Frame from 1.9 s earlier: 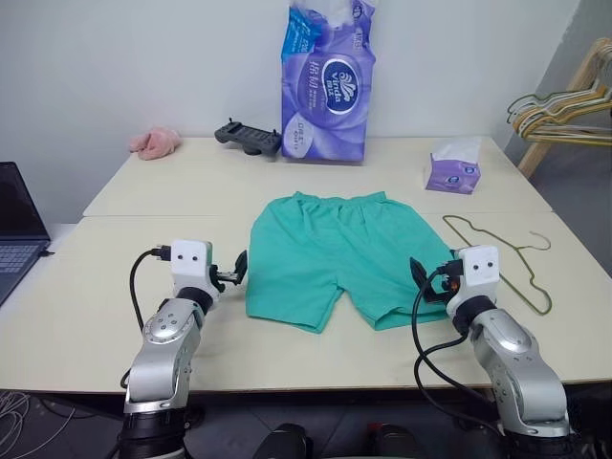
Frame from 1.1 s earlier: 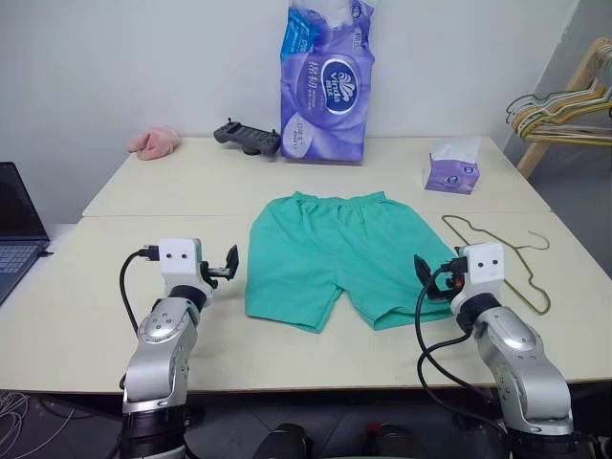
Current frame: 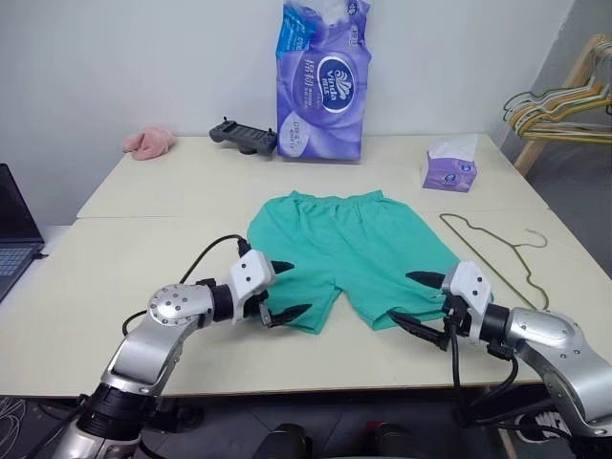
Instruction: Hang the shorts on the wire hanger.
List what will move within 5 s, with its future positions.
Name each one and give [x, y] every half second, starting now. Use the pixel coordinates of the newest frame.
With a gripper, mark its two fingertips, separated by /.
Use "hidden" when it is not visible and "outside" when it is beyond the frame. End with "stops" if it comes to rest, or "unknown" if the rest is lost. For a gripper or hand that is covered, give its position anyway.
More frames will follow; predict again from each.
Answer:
teal shorts: [342, 258] [342, 258] [341, 257] [333, 256] [319, 253] [308, 253] [299, 253] [302, 254] [305, 254] [288, 253] [270, 255]
olive green wire hanger: [503, 255] [502, 255] [501, 255] [499, 254] [497, 253] [492, 250] [484, 247] [487, 249] [490, 251] [484, 249] [491, 252]
left gripper: [295, 266]/[313, 305] [300, 286]/[311, 311] [305, 306]/[310, 318] [288, 290]/[290, 296] [246, 234]/[247, 239] [230, 232]/[232, 264] [293, 278]/[292, 312] [313, 306]/[314, 329] [316, 313]/[319, 322] [269, 303]/[272, 308] [238, 293]/[236, 298]
right gripper: [386, 312]/[404, 274] [384, 307]/[404, 271] [382, 302]/[404, 268] [381, 299]/[403, 265] [379, 298]/[400, 262] [377, 300]/[397, 263] [381, 306]/[397, 269] [380, 306]/[396, 268] [379, 304]/[395, 267] [378, 296]/[394, 259] [371, 285]/[386, 249]

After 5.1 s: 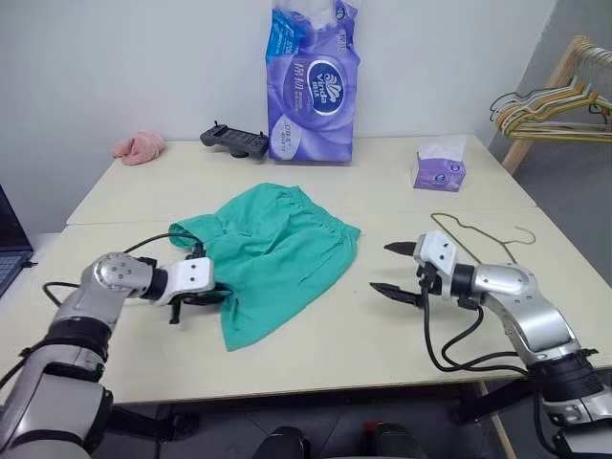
teal shorts: [267, 255] [261, 261] [253, 263] [255, 263] [256, 263] [256, 263] [286, 270] [323, 278] [321, 287] stops
olive green wire hanger: [492, 252] [488, 251] [480, 247] stops
left gripper: [233, 291]/[230, 296] [244, 279]/[242, 319] [288, 253]/[305, 285] [284, 254]/[307, 282] [274, 249]/[301, 276] [265, 245]/[295, 271] [277, 247]/[304, 275] [292, 251]/[316, 280] [296, 259]/[318, 291] [294, 262]/[317, 293] [262, 276]/[286, 305]
right gripper: [369, 283]/[383, 247] [366, 278]/[381, 243] [358, 244]/[381, 224] [348, 245]/[368, 229] [338, 247]/[354, 232] [327, 249]/[339, 236] [369, 264]/[375, 259] [415, 286]/[420, 285] [407, 305]/[413, 303] [404, 319]/[432, 313] [378, 264]/[397, 231]

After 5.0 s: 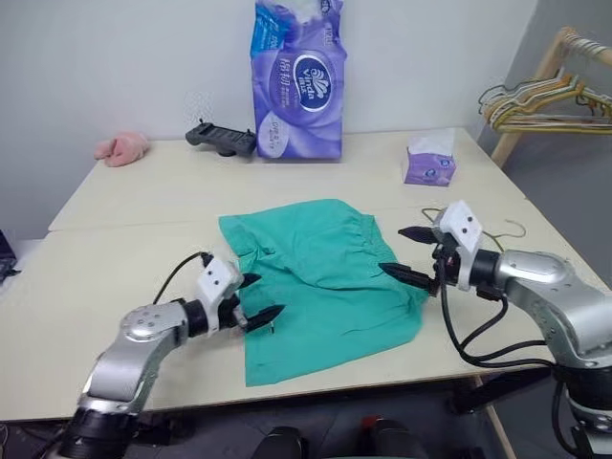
teal shorts: [320, 288] [323, 287] [321, 287] [319, 288] [318, 288] [313, 283] [307, 277] [296, 265] stops
olive green wire hanger: [484, 247] [489, 247] [487, 247] [482, 246] [480, 245] [477, 244] [473, 242] [470, 240] [470, 240] [472, 242] [476, 244]
left gripper: [262, 276]/[286, 305] [241, 299]/[265, 323] [237, 273]/[263, 295] [244, 233]/[273, 244] [221, 235]/[250, 243] [238, 232]/[255, 238] [250, 223]/[252, 226] [252, 196]/[255, 200] [216, 221]/[239, 235] [243, 258]/[260, 292] [234, 298]/[239, 341]
right gripper: [378, 264]/[397, 231] [366, 260]/[386, 229] [368, 259]/[388, 228] [367, 252]/[389, 221] [373, 253]/[395, 223] [375, 252]/[398, 222] [377, 251]/[402, 220] [379, 247]/[404, 218] [374, 250]/[399, 221] [388, 301]/[407, 265] [382, 333]/[389, 288]

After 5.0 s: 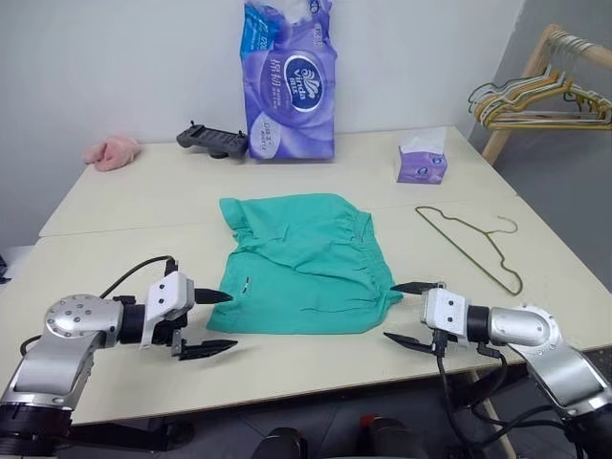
teal shorts: [301, 266] [303, 268] [305, 270] [307, 267] [311, 284] [323, 179] [318, 192] [306, 236] [302, 274] [301, 286] [298, 292]
left gripper: [234, 298]/[239, 341] [240, 297]/[242, 338] [251, 292]/[251, 330] [243, 308]/[247, 316] [232, 339]/[237, 351] [271, 116]/[274, 120] [248, 187]/[250, 190] [223, 290]/[226, 295] [222, 344]/[221, 364] [222, 348]/[211, 391] [242, 334]/[228, 387]
right gripper: [382, 333]/[389, 288] [380, 333]/[379, 290] [377, 329]/[371, 288] [379, 315]/[378, 308] [408, 342]/[409, 336] [396, 132]/[397, 127] [379, 218]/[380, 212] [372, 271]/[372, 265] [388, 324]/[383, 308] [404, 358]/[391, 324] [434, 361]/[426, 322]

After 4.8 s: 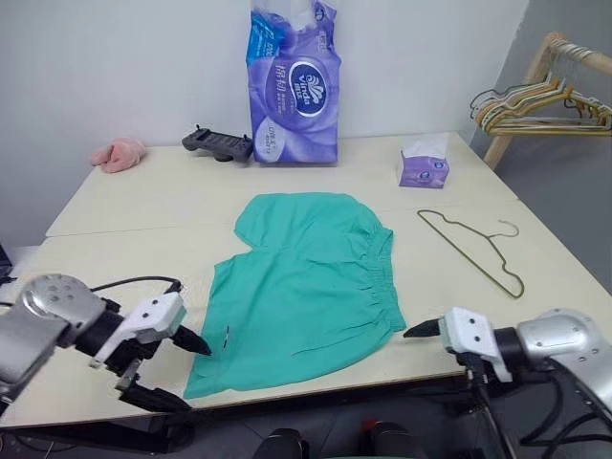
teal shorts: [300, 292] [296, 293] [291, 294] [288, 295] [288, 295] [290, 295] [291, 295] [292, 295] [291, 295] [287, 295] [279, 298]
olive green wire hanger: [478, 248] [472, 244] [466, 241] [462, 239] [461, 239] [463, 240] [465, 240] [470, 239] [492, 208] [464, 185] [410, 189]
left gripper: [212, 354]/[192, 409] [288, 304]/[283, 353] [363, 254]/[373, 297] [392, 238]/[410, 276] [396, 239]/[417, 276] [403, 238]/[424, 276] [403, 238]/[423, 275] [402, 232]/[422, 270] [378, 197]/[403, 230] [357, 155]/[379, 188] [332, 186]/[345, 218]
right gripper: [419, 379]/[402, 336] [457, 333]/[461, 301] [496, 288]/[521, 266] [501, 269]/[533, 251] [487, 270]/[516, 253] [483, 271]/[511, 255] [483, 271]/[502, 262] [489, 269]/[497, 264] [517, 233]/[521, 229] [519, 203]/[520, 197] [467, 188]/[468, 184]

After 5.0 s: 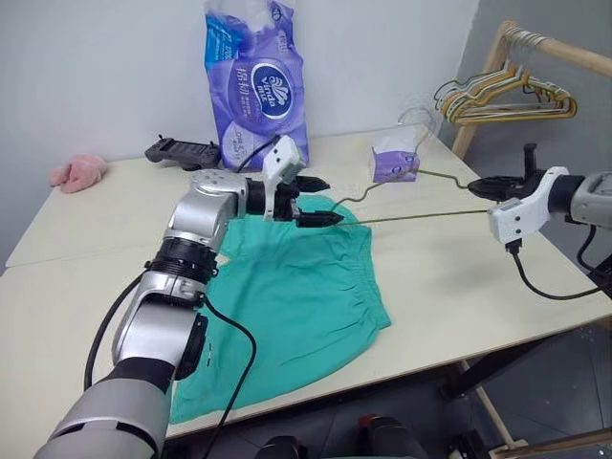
olive green wire hanger: [410, 189] [381, 189] [377, 188] [376, 187] [364, 181] [362, 183] [373, 192] [380, 199] [381, 203] stops
left gripper: [332, 186]/[345, 218] [338, 211]/[346, 244] [334, 224]/[339, 239] [334, 229]/[338, 237] [323, 216]/[326, 222] [320, 203]/[322, 207] [328, 194]/[329, 199] [333, 190]/[333, 195] [334, 192]/[334, 197] [336, 194]/[336, 199] [336, 190]/[334, 205]
right gripper: [467, 188]/[468, 184] [434, 178]/[435, 173] [431, 174]/[432, 170] [431, 175]/[430, 169] [439, 198]/[438, 164] [439, 212]/[442, 163] [429, 211]/[438, 166] [425, 208]/[436, 165] [428, 206]/[435, 167] [430, 202]/[433, 182] [431, 196]/[432, 190]

